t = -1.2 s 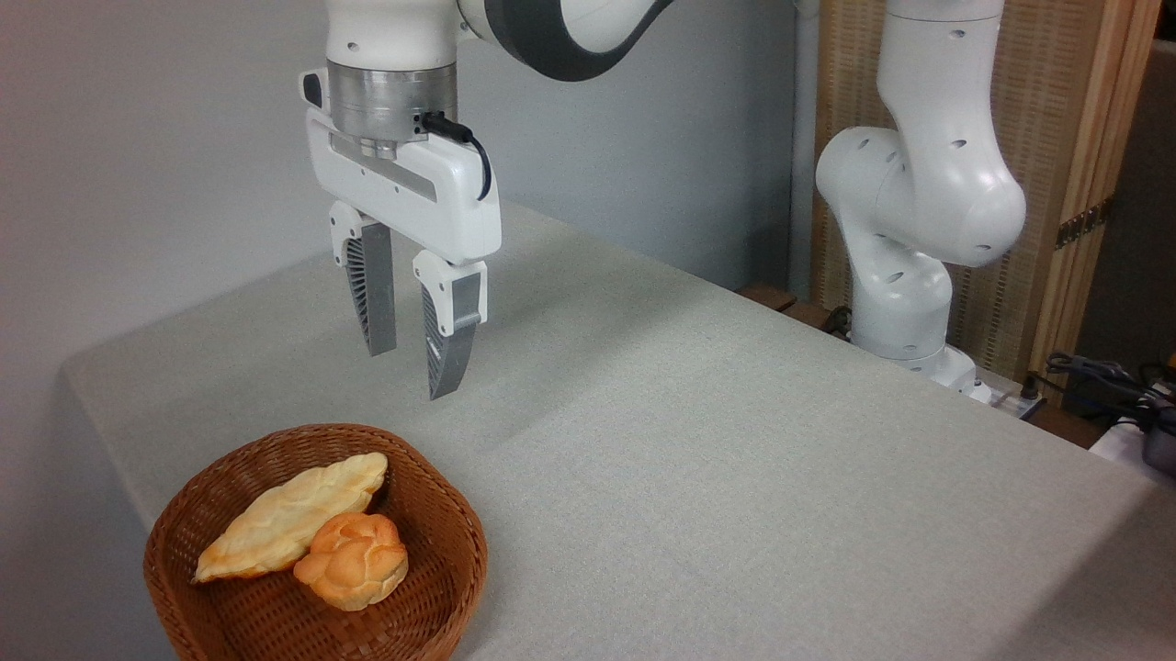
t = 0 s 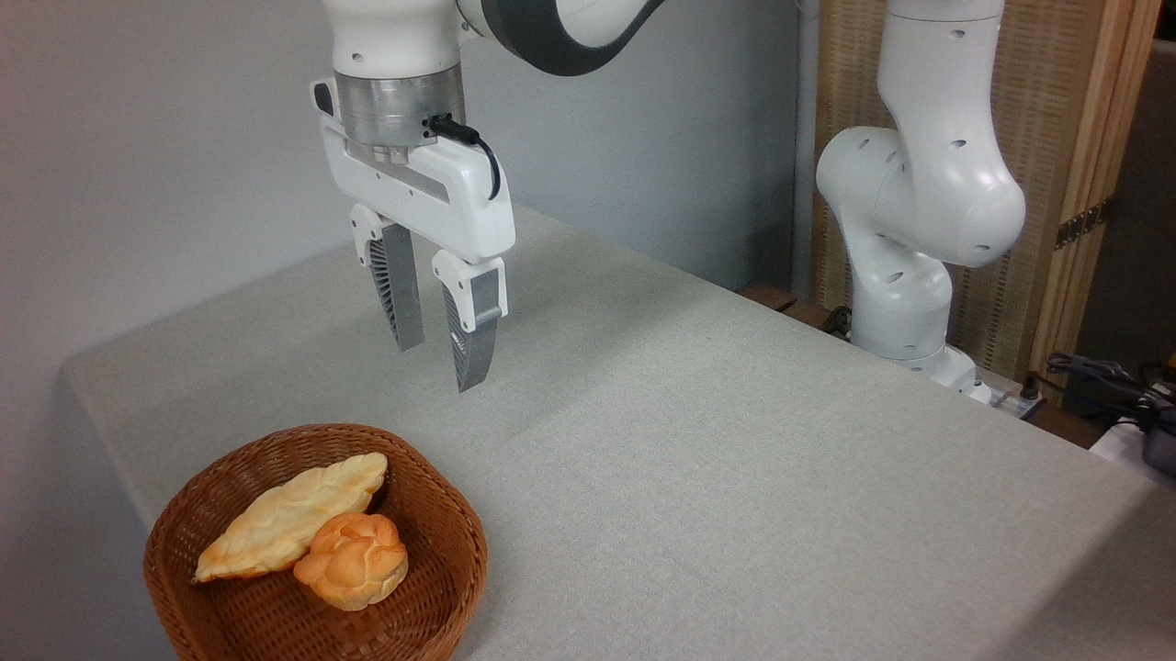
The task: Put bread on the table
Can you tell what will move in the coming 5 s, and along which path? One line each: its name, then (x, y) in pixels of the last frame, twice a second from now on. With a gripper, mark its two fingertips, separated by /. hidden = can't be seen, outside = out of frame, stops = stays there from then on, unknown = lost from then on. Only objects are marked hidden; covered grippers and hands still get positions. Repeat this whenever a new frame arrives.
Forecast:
round golden bread roll: (351, 562) (351, 562) (351, 562) (351, 562) (351, 562) (351, 562) (350, 563) (347, 566) (348, 567) (346, 565) (345, 524)
robot gripper: (412, 347)/(472, 387) (412, 347)/(472, 387) (413, 349)/(474, 389) (415, 349)/(475, 389) (412, 358)/(472, 397) (376, 406)/(436, 451) (342, 500)/(406, 551) (337, 548)/(398, 603) (340, 549)/(389, 595) (338, 541)/(372, 578) (336, 493)/(369, 531)

